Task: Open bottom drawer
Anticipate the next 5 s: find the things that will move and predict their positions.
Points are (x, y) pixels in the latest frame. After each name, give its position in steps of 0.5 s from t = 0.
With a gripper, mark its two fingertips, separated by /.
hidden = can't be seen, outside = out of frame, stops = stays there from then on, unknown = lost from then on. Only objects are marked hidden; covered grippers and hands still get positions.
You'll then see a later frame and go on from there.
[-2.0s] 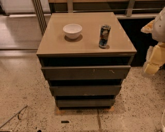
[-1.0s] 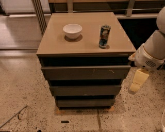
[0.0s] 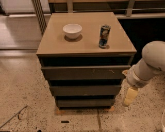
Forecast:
robot gripper with yellow fingers: (122, 72)/(125, 105) (116, 81)/(117, 108) (113, 90)/(114, 113) (112, 91)/(113, 114) (111, 96)/(112, 119) (106, 101)/(107, 123) (104, 103)/(105, 125) (103, 102)/(105, 124) (102, 101)/(105, 123) (101, 100)/(104, 122) (101, 98)/(104, 119)

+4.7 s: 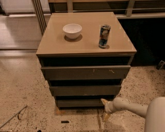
grey drawer: (85, 102) (85, 102) (85, 102) (85, 102) (85, 102) (85, 102) (85, 102) (85, 103) (85, 103) (85, 104) (85, 106)
robot gripper with yellow fingers: (101, 99)/(104, 121) (101, 97)/(104, 119) (101, 96)/(103, 117) (99, 96)/(101, 116) (99, 96)/(101, 115) (99, 97)/(101, 115) (99, 97)/(101, 115) (99, 98)/(101, 116) (101, 99)/(102, 118) (102, 102)/(104, 120) (102, 104)/(105, 123)

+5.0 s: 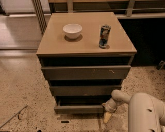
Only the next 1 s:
grey drawer: (85, 106) (86, 108) (86, 110)
robot gripper with yellow fingers: (102, 104)/(105, 123) (103, 107)/(106, 126) (104, 111)/(108, 130)

